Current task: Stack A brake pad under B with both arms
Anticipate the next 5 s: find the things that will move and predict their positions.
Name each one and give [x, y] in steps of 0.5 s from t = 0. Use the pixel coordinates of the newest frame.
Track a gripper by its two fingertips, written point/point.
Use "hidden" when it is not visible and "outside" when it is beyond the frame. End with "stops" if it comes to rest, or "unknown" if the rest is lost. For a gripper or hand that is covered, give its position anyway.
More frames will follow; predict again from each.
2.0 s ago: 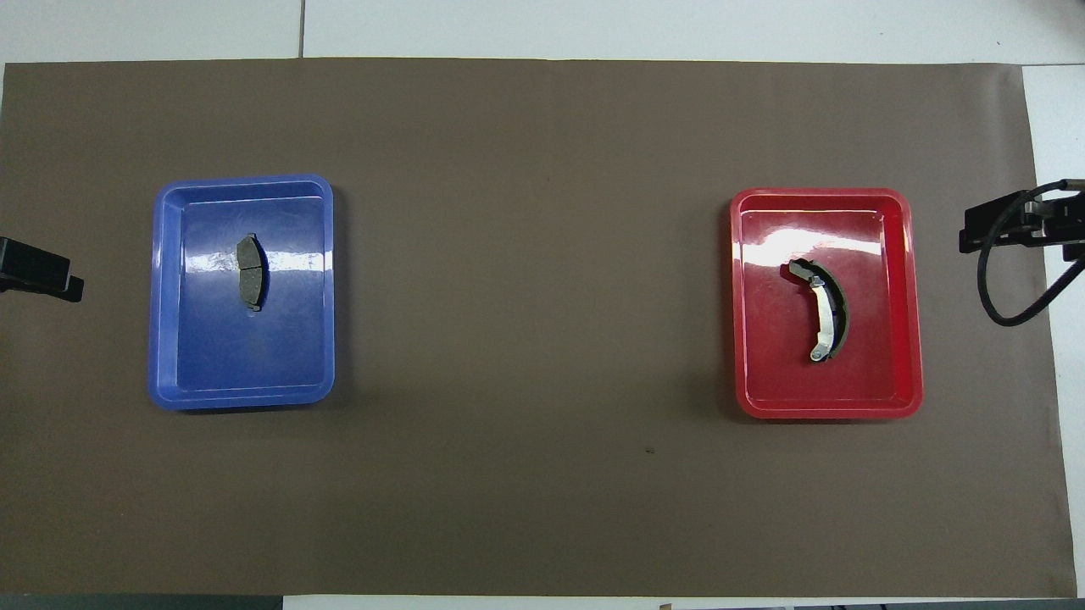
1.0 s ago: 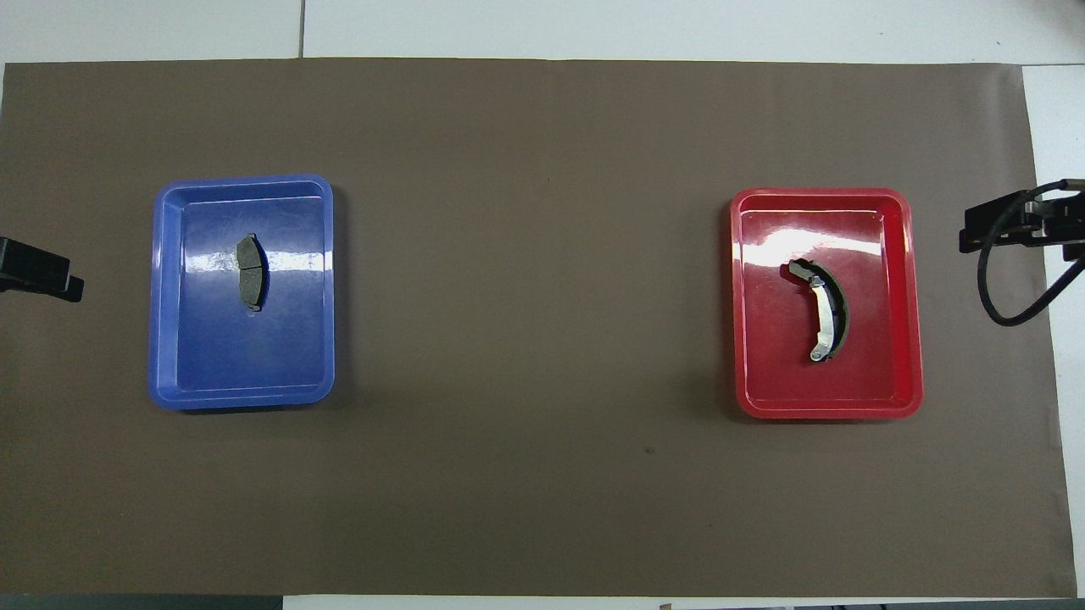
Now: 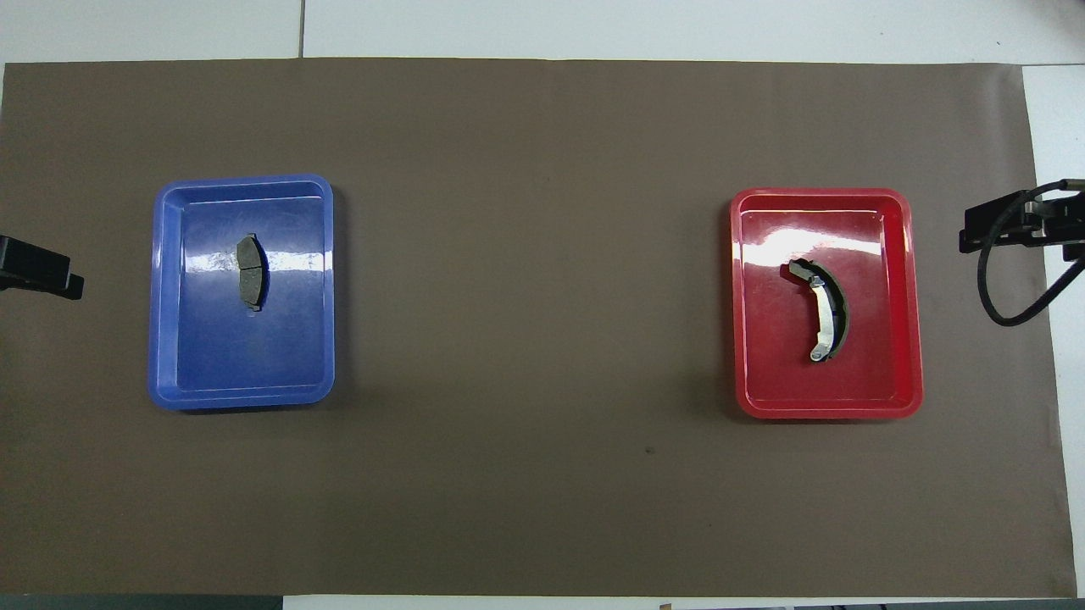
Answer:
small dark grey brake pad: [251, 273] [251, 273] [251, 273] [251, 273] [251, 273] [247, 274] [251, 271] [258, 263] [353, 264] [444, 269] [510, 266]
curved black and silver brake shoe: [820, 308] [820, 308] [820, 308] [820, 308] [820, 308] [820, 308] [820, 309] [819, 310] [827, 297] [834, 285] [834, 285]
robot's left gripper: [73, 283]/outside [161, 270]/[83, 270] [227, 249]/[161, 251] [261, 241]/[202, 244] [265, 253]/[215, 256] [255, 259]/[232, 260] [256, 259]/[232, 260] [270, 246]/[245, 245] [364, 247]/[339, 246] [450, 252]/[426, 250] [518, 246]/[495, 245]
robot's right gripper: [1068, 248]/[969, 241] [1065, 243]/[967, 235] [1038, 248]/[945, 241] [950, 276]/[874, 277] [881, 295]/[818, 300] [859, 303]/[801, 312] [856, 305]/[802, 313] [841, 311]/[815, 314] [851, 297]/[824, 300] [859, 285]/[831, 289] [859, 286]/[831, 289]

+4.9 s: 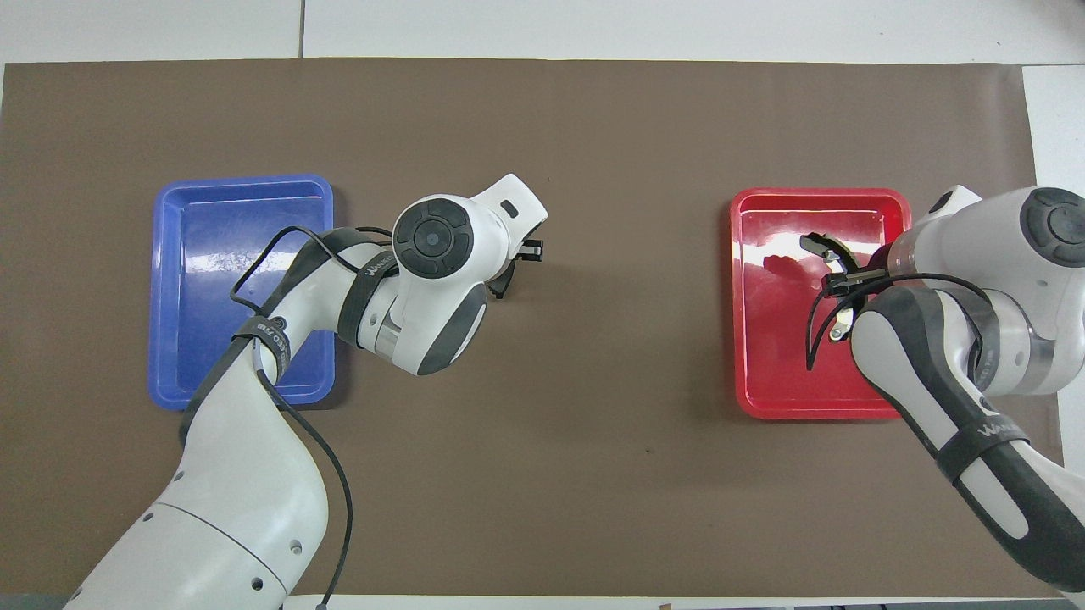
small dark grey brake pad: [507, 264] [528, 276] [539, 288] stops
curved black and silver brake shoe: [834, 285] [834, 285] [830, 286] [801, 279] [666, 279] [567, 284] [551, 288] [545, 287] stops
robot's left gripper: [513, 246]/[490, 245] [528, 255]/[505, 258] [555, 273]/[516, 282] [497, 250]/[434, 263] [281, 247]/[207, 245] [123, 272]/[43, 267] [73, 272]/outside stops
robot's right gripper: [859, 286]/[831, 289] [859, 286]/[831, 289] [855, 287]/[828, 290] [836, 282]/[807, 285] [698, 280]/[669, 282] [589, 283]/[562, 288] [585, 282]/[559, 288] [576, 280]/[550, 286] stops

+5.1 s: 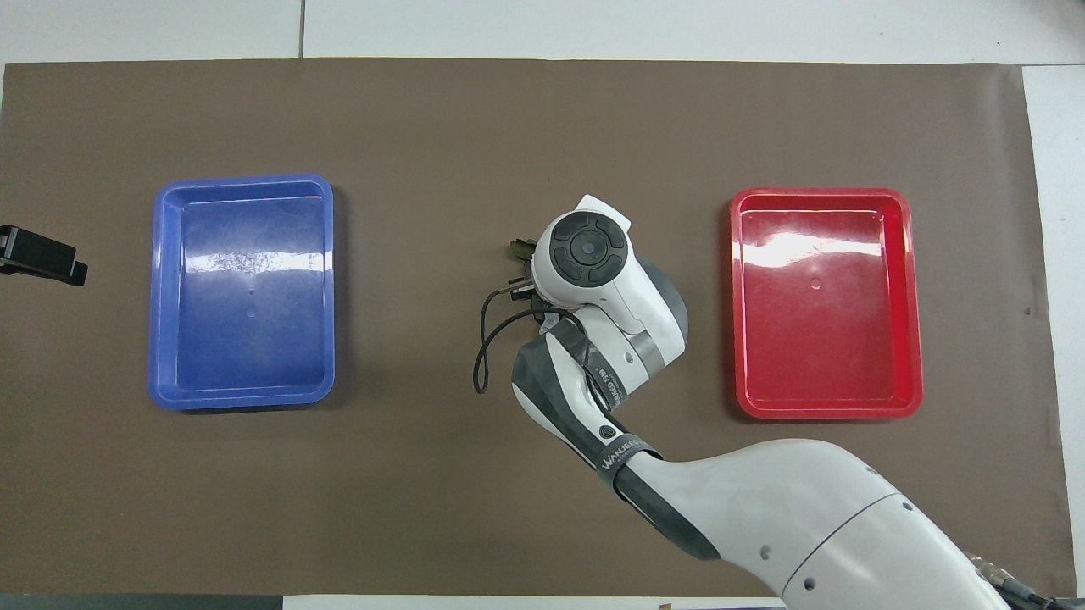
robot's right gripper: [573, 281]/[543, 288] [604, 261]/[545, 270] [791, 207]/[720, 198] [903, 217]/[821, 203] [1036, 249]/[936, 236] [1076, 258]/[976, 245] [1074, 259]/[975, 246] [1070, 260]/[970, 248] [1057, 261]/[958, 251] [1048, 259]/[949, 251] [1049, 257]/[950, 250]

